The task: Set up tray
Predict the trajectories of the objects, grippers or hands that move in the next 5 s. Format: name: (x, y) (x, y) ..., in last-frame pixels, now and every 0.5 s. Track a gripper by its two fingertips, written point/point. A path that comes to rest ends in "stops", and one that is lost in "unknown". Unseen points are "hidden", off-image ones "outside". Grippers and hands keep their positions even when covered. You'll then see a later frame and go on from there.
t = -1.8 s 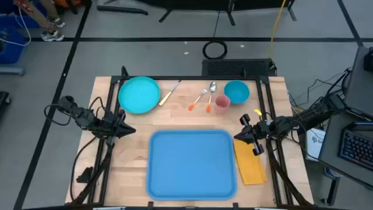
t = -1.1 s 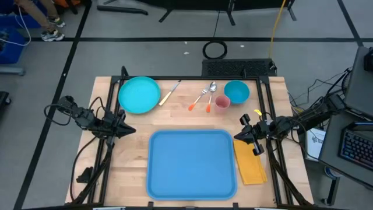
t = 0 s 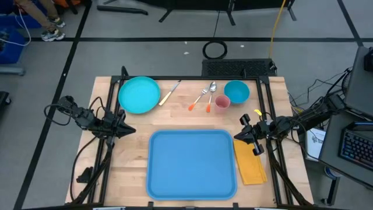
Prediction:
robot's left gripper: (137, 131)/(136, 132) (137, 131)/(136, 132) (137, 131)/(136, 132) (137, 131)/(136, 132) (137, 130)/(137, 131) (137, 129)/(137, 130) (137, 129)/(137, 130) (136, 122)/(136, 123) (136, 113)/(136, 114) (139, 110)/(139, 110) (147, 116)/(148, 117)
robot's right gripper: (234, 138)/(234, 138) (234, 138)/(234, 138) (230, 142)/(230, 142) (220, 139)/(220, 139) (200, 139)/(200, 138) (180, 133)/(179, 129) (171, 127)/(169, 123) (175, 135)/(174, 131) (196, 128)/(195, 124) (210, 126)/(210, 122) (213, 123)/(213, 120)

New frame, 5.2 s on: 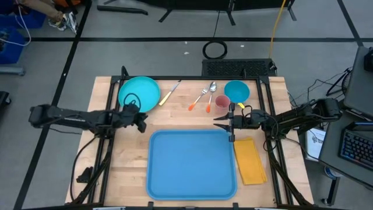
teal plate: (139, 94) (139, 94) (139, 94) (139, 94) (139, 94) (139, 94) (140, 94) (142, 95) (149, 96) (161, 108) (171, 122)
robot's left gripper: (146, 114)/(148, 116) (146, 111)/(150, 118) (145, 108)/(149, 114) (144, 106)/(148, 112) (145, 107)/(149, 113) (147, 109)/(148, 110) (148, 109)/(148, 109) (150, 109)/(150, 109) (156, 112)/(156, 112) (166, 127)/(166, 128) (172, 141)/(172, 142)

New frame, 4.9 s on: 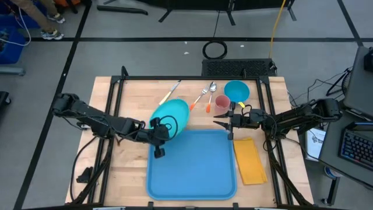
teal plate: (169, 120) (180, 132) (186, 146) (191, 156) (197, 162) (195, 163) (192, 162) stops
robot's left gripper: (171, 138)/(171, 139) (179, 154)/(179, 154) (183, 169)/(183, 169) (187, 178)/(187, 178) (189, 182)/(189, 182) (188, 184)/(188, 185) (186, 184)/(186, 184) (187, 186)/(187, 187) stops

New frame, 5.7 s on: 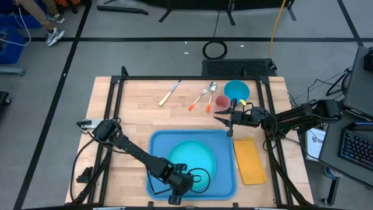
robot's left gripper: (186, 185)/(185, 192) (187, 184)/(186, 192) (188, 170)/(188, 176) (186, 162)/(186, 164) (176, 156)/(176, 156) (167, 150)/(167, 151) (167, 152)/(167, 154) stops
robot's right gripper: (213, 116)/(214, 112) (213, 116)/(214, 112) (214, 114)/(214, 110) (212, 112)/(213, 108) (219, 104)/(221, 101) (229, 100)/(231, 97) (236, 108)/(237, 105) (239, 107)/(239, 104) (240, 105)/(240, 101) stops

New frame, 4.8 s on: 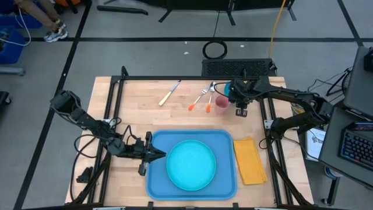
blue bowl: (237, 92) (237, 92) (236, 92) (244, 86) (243, 81) (234, 85) (214, 105) (202, 124) (198, 141) (195, 155) (193, 160)
robot's right gripper: (238, 103)/(239, 100) (240, 105)/(240, 102) (239, 103)/(239, 102) (242, 99)/(242, 98) (244, 91)/(244, 91) (230, 94)/(230, 94) (217, 120)/(217, 120) (207, 140)/(207, 140) (207, 157)/(207, 157) (207, 170)/(207, 170) (206, 168)/(206, 168)

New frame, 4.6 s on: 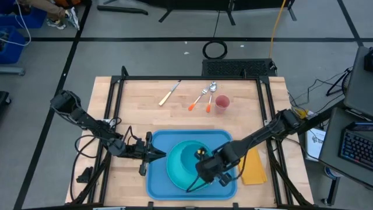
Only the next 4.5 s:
blue bowl: (194, 157) (193, 160) (192, 163) (192, 162) (191, 162) stops
robot's right gripper: (206, 170)/(206, 170) (206, 169)/(206, 169) (206, 174)/(206, 174) (206, 174)/(206, 174) (206, 173)/(206, 173) (206, 174)/(205, 174) (206, 173)/(204, 172) (208, 170)/(206, 168) (207, 169)/(205, 167) (210, 151)/(208, 148)

